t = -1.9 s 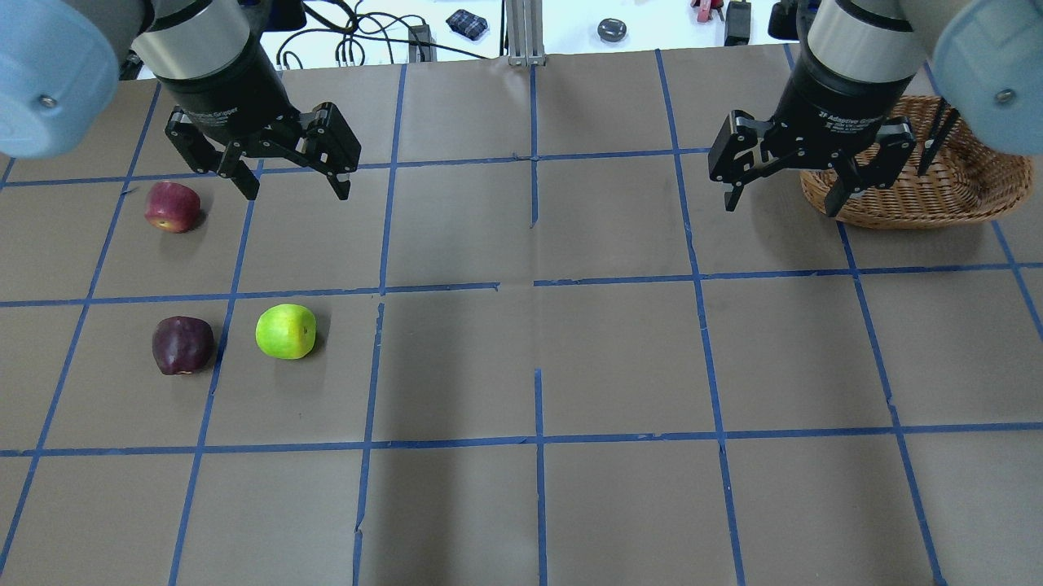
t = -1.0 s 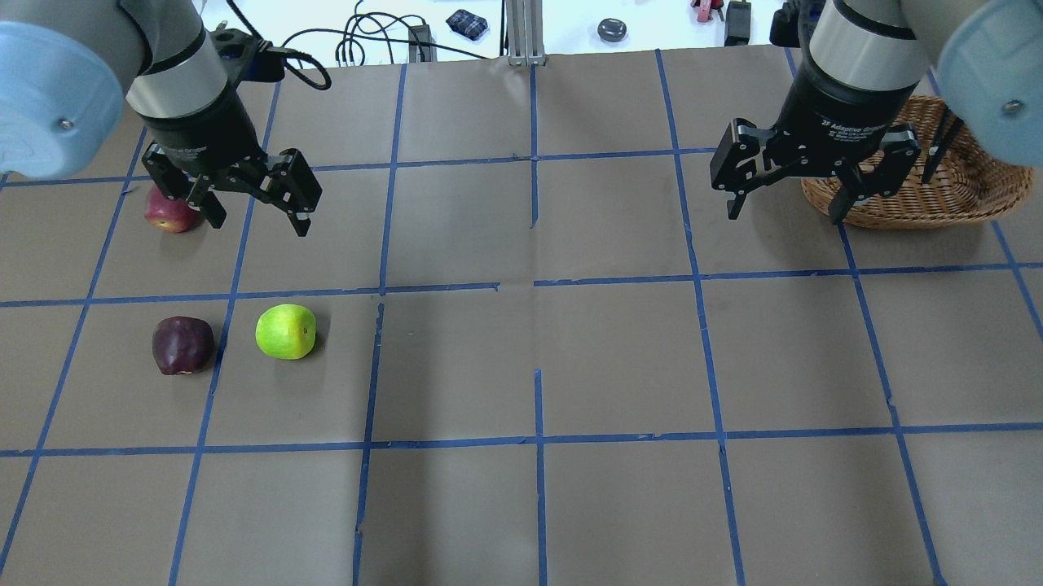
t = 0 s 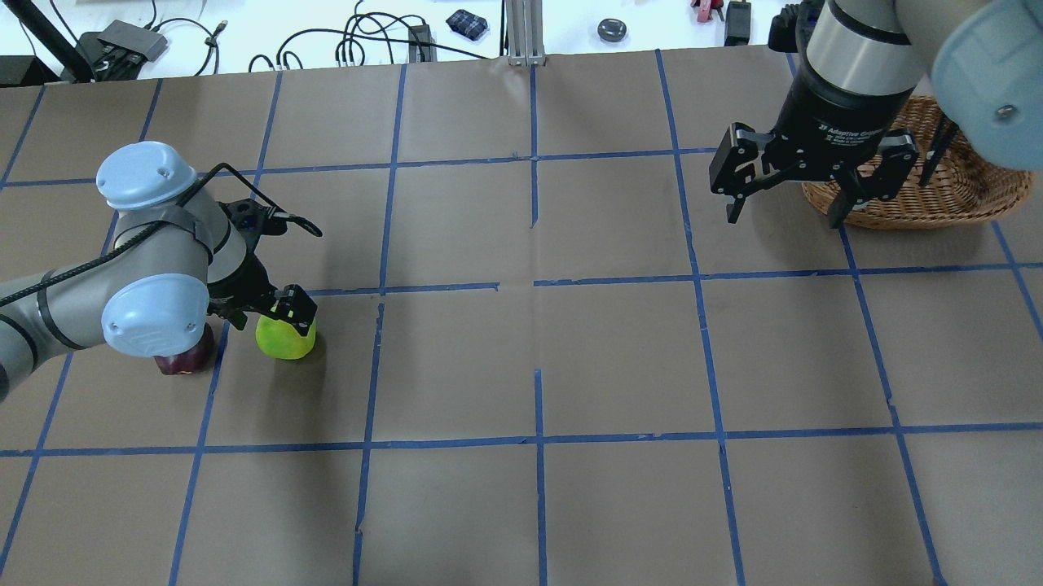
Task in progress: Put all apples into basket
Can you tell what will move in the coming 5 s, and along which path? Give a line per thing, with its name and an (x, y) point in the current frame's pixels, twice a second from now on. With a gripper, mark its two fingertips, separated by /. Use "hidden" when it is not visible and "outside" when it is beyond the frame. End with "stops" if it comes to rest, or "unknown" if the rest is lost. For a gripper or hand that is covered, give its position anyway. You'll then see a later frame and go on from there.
green apple: (285, 332) (285, 332) (308, 308) (424, 281) (527, 279) (543, 280) stops
robot's left gripper: (246, 324)/(304, 329) (259, 331)/(312, 336) (282, 310)/(325, 310) (395, 283)/(439, 268) (510, 286)/(549, 265) (509, 288)/(561, 262) (388, 258)/(450, 241) (219, 282)/(286, 283) (129, 319)/(191, 322) (153, 338)/(209, 339) (167, 350)/(216, 352)
robot's right gripper: (733, 217)/(826, 222) (733, 218)/(826, 223) (734, 218)/(826, 223) (735, 218)/(828, 223) (735, 222)/(827, 227) (731, 224)/(823, 228) (698, 217)/(779, 220) (583, 219)/(649, 212) (531, 248)/(591, 237) (522, 265)/(579, 253) (518, 275)/(574, 263)

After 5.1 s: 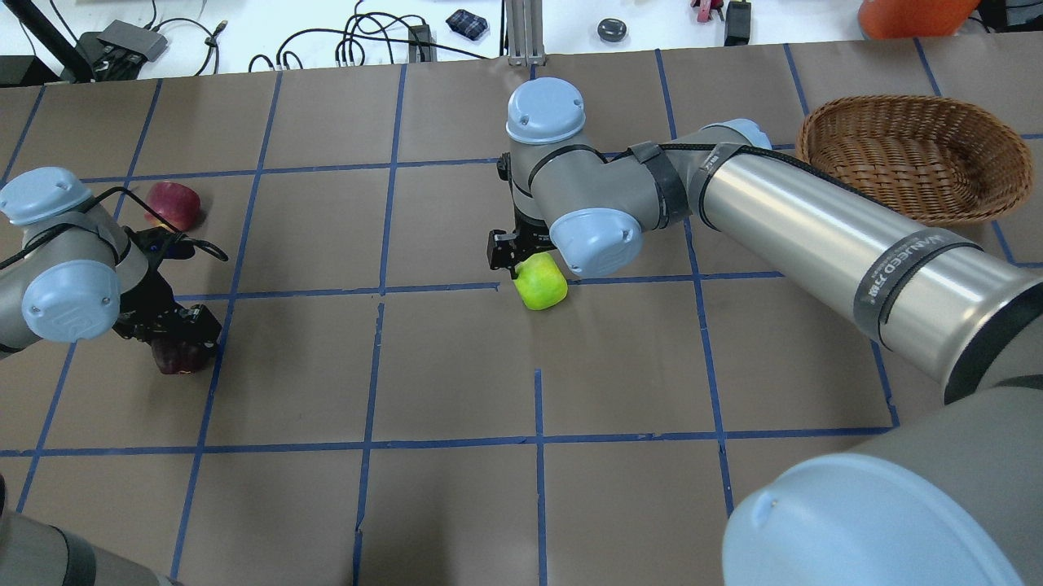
green apple: (539, 282) (542, 281) (545, 280) (546, 280) (549, 280) (604, 234) (758, 160) (874, 139) (966, 137) (960, 150) (955, 161)
dark purple apple: (183, 345) (241, 319) (300, 292) (351, 280) (368, 280) (399, 280) (480, 283) (517, 286) (536, 285) stops
robot's left gripper: (166, 349)/(215, 351) (172, 310)/(219, 314) (264, 283)/(314, 278) (337, 285)/(387, 274) (347, 287)/(397, 275) (372, 288)/(420, 272) (475, 294)/(519, 273) (516, 303)/(559, 281) (477, 272)/(527, 245) (328, 228)/(385, 211) (167, 200)/(225, 203)
robot's right gripper: (517, 275)/(573, 264) (514, 277)/(570, 267) (512, 273)/(568, 263) (515, 278)/(572, 268) (525, 289)/(575, 281) (564, 249)/(612, 244) (766, 152)/(820, 150) (910, 125)/(964, 116) (953, 144)/(1002, 134) (946, 162)/(993, 150) (944, 151)/(1002, 137)

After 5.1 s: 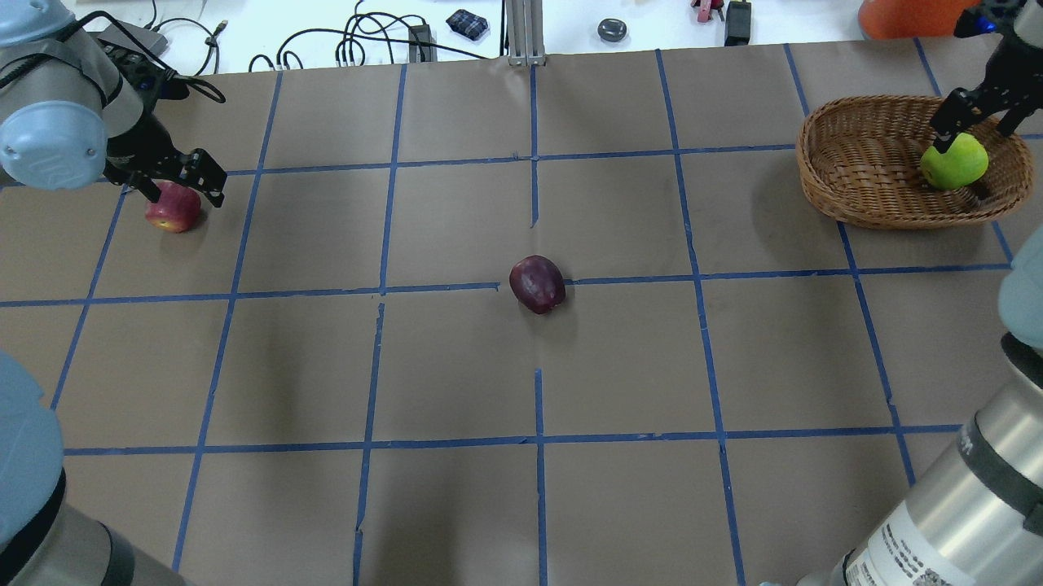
dark purple apple: (536, 285) (536, 285) (536, 285) (536, 285) (536, 285) (536, 285) (572, 267) (707, 198) (836, 137) (874, 158) (906, 176)
red apple: (173, 207) (173, 207) (173, 207) (173, 205) (179, 200) (206, 207) (258, 237) (364, 254) (466, 271) (506, 281) (539, 290)
robot's left gripper: (159, 198)/(218, 201) (125, 194)/(179, 200) (135, 198)/(184, 209) (145, 207)/(191, 218) (161, 200)/(198, 209) (197, 219)/(235, 219) (250, 257)/(291, 253) (340, 266)/(384, 256) (449, 286)/(491, 266) (510, 308)/(552, 287) (505, 293)/(557, 268)
robot's right gripper: (937, 146)/(996, 131) (752, 133)/(812, 118) (582, 198)/(640, 183) (520, 256)/(574, 238) (503, 284)/(557, 265) (505, 291)/(557, 273) (519, 278)/(561, 263) (628, 184)/(675, 179) (806, 134)/(858, 130) (866, 163)/(916, 158) (876, 176)/(922, 169)

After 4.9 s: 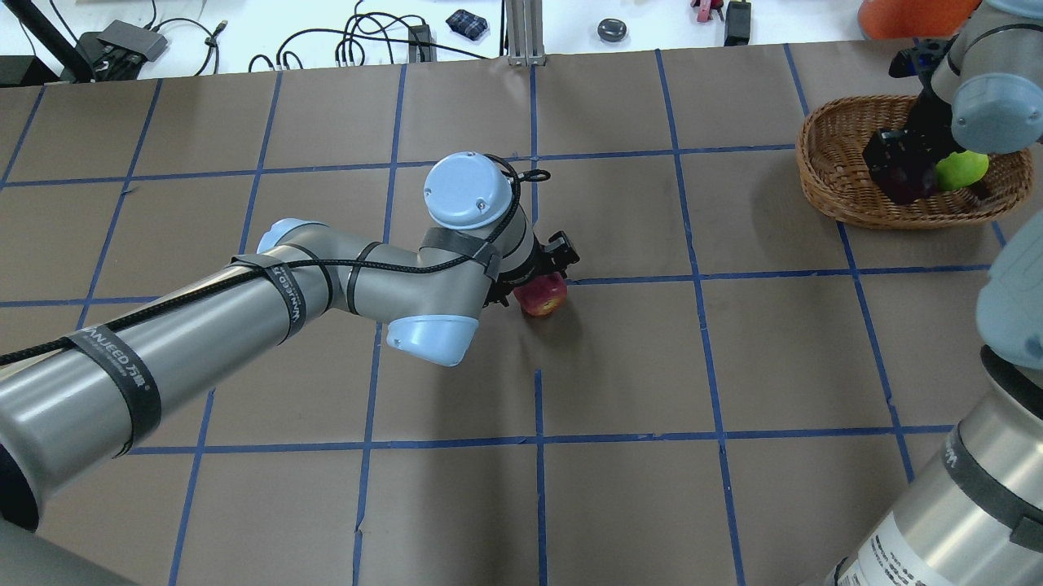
dark purple apple: (906, 176) (908, 175) (904, 166) (901, 155) (897, 143) (893, 130) (893, 130) (893, 130) (893, 130) hidden (893, 130)
red apple: (539, 290) (537, 289) (536, 288) (536, 288) (536, 288) (536, 288) (538, 289) (542, 282) (579, 236) (717, 151) (846, 129)
robot's left gripper: (508, 298)/(559, 274) (479, 270)/(536, 245) (399, 255)/(471, 238) (296, 214)/(382, 204) (247, 194)/(333, 190) (210, 199)/(300, 201) stops
robot's right gripper: (876, 175)/(923, 168) (880, 173)/(928, 164) (881, 167)/(940, 157) (794, 157)/(852, 140) (623, 206)/(675, 182) (539, 262)/(587, 233) (519, 301)/(565, 271) (518, 304)/(560, 276) (542, 258)/(579, 237) (693, 135)/(739, 126) (817, 138)/(863, 133)

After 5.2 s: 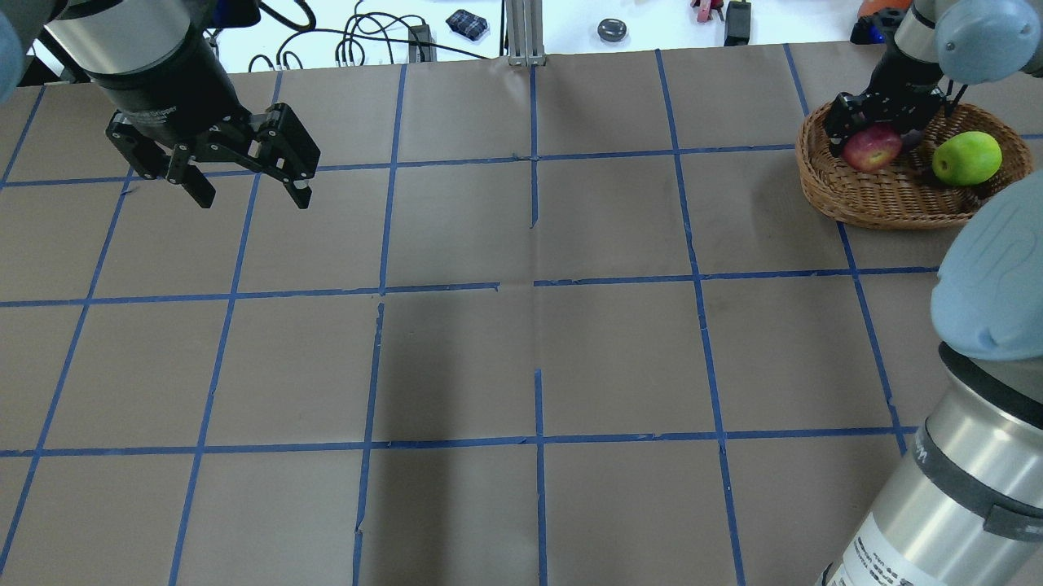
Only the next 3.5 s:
red apple: (872, 145) (874, 162) (869, 169) stops
robot's right gripper: (834, 152)/(879, 148) (847, 165)/(899, 163) (876, 140)/(937, 138) (872, 103)/(948, 101) (753, 137)/(841, 133) (725, 173)/(818, 169) (728, 189)/(823, 188) (729, 200)/(824, 200)

